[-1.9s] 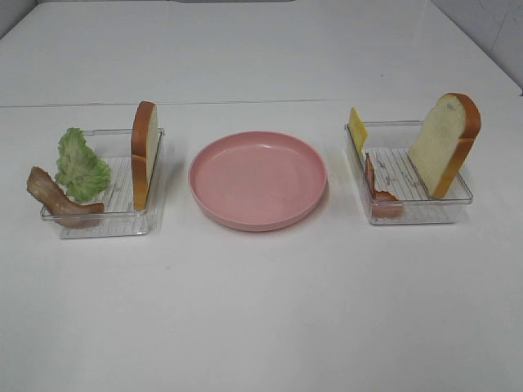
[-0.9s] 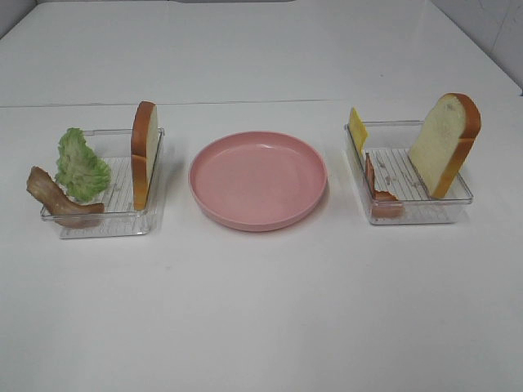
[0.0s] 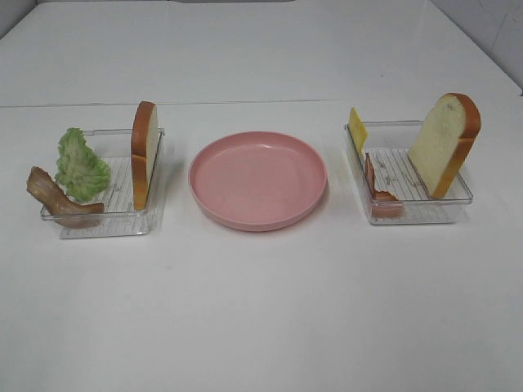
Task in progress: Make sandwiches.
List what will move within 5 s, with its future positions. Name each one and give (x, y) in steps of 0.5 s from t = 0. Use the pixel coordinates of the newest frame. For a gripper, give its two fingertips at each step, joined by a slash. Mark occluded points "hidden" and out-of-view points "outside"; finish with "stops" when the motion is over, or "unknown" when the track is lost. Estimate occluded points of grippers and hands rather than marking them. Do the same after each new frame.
bread slice: (145, 155) (145, 155) (145, 155) (145, 155) (145, 155) (144, 153) (141, 145) (159, 129) (224, 133) (261, 143) (264, 160)
left gripper: outside outside outside (28, 93)/(77, 96) (91, 109)/(152, 115) (113, 126)/(163, 133) (120, 120)/(149, 125) (141, 106)/(160, 108) (198, 114)/(214, 110) (230, 129)/(249, 122) (226, 150)/(258, 138)

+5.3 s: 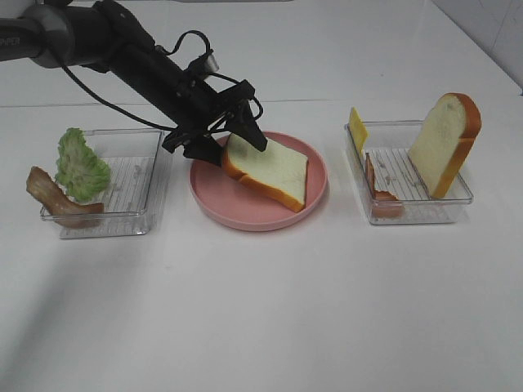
bread slice: (266, 171) (257, 181) stops
green lettuce leaf: (82, 166) (82, 166) (82, 166) (82, 166) (82, 166) (82, 166) (82, 166) (82, 165) (108, 119) (176, 114) (268, 145)
left gripper: (223, 164)/(264, 149) (192, 150)/(239, 141) (117, 86)/(174, 85) (61, 72)/(120, 71) (29, 135)/(88, 135) (39, 153)/(90, 151) (52, 158)/(80, 158) (61, 157)/(71, 157) (89, 112)/(96, 111) (162, 107)/(168, 105) (259, 137)/(266, 133)

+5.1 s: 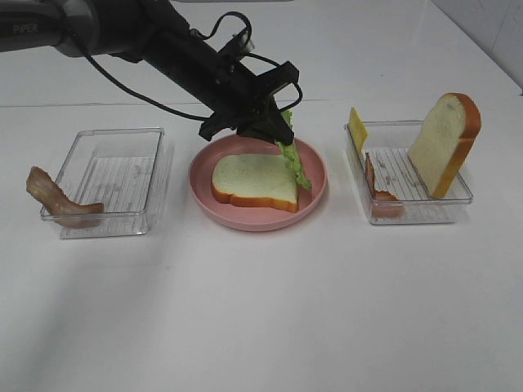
green lettuce leaf: (293, 153) (276, 163) (264, 170) stops
left gripper: (285, 145)/(292, 140) (251, 156)/(278, 150) (219, 153)/(262, 145) (171, 124)/(219, 115) (94, 81)/(142, 82) (28, 101)/(80, 105) (8, 140)/(49, 141) (0, 174)/(44, 174) (9, 182)/(61, 183) (16, 184)/(69, 185) (21, 195)/(65, 197)

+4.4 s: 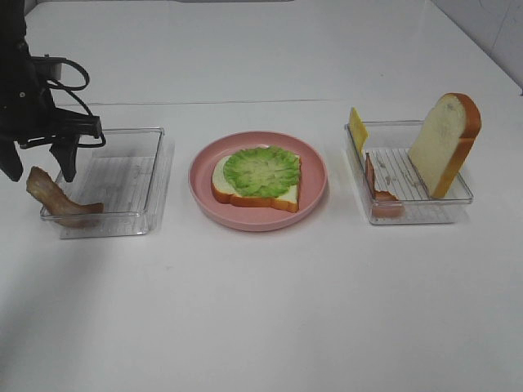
brown bacon strip: (61, 203) (61, 203) (62, 203) (74, 175) (163, 125) (247, 124) (283, 151) (260, 165) (257, 167) (256, 169) (254, 171)
left gripper: (16, 180)/(69, 181) (18, 195)/(68, 197) (34, 195)/(53, 197) (64, 166)/(71, 166) (157, 113)/(164, 110) (242, 113)/(248, 109) (278, 144)/(284, 139) (246, 159)/(254, 153) (166, 113)/(180, 108) (83, 62)/(104, 60) (0, 11)/(27, 11)

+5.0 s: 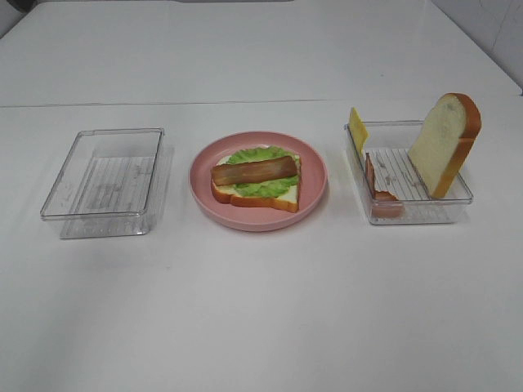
reddish bacon strip: (380, 191) (380, 191) (380, 191) (380, 191) (380, 191) (380, 191) (380, 191) (380, 191) (381, 191) (379, 187) (346, 127)
right gripper: outside outside outside outside outside outside outside (353, 156)/(398, 158) (360, 166)/(384, 168) (365, 170)/(371, 173) (345, 102)/(351, 106)

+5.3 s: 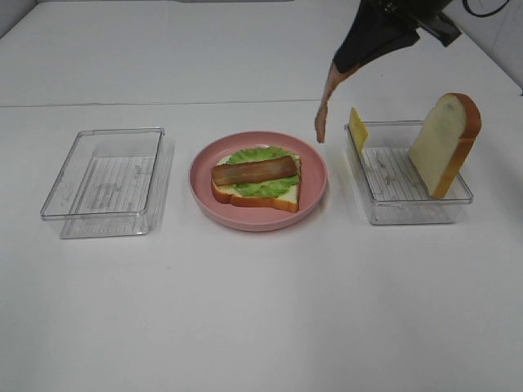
reddish bacon strip: (328, 96) (238, 81) (202, 140) (232, 151) (252, 159) (255, 163) (257, 167) stops
yellow cheese slice: (358, 136) (358, 136) (358, 136) (358, 136) (358, 136) (358, 136) (358, 136) (358, 136) (358, 136) (359, 137) (344, 104)
right gripper: (335, 65)/(341, 71) (235, 48)/(240, 55) (199, 111)/(203, 117) (241, 132)/(251, 137) (277, 135)/(295, 140) (304, 113)/(334, 115) (330, 90)/(373, 91) (341, 101)/(382, 100) (343, 130)/(371, 128) (353, 135)/(363, 134) (341, 96)/(347, 97)

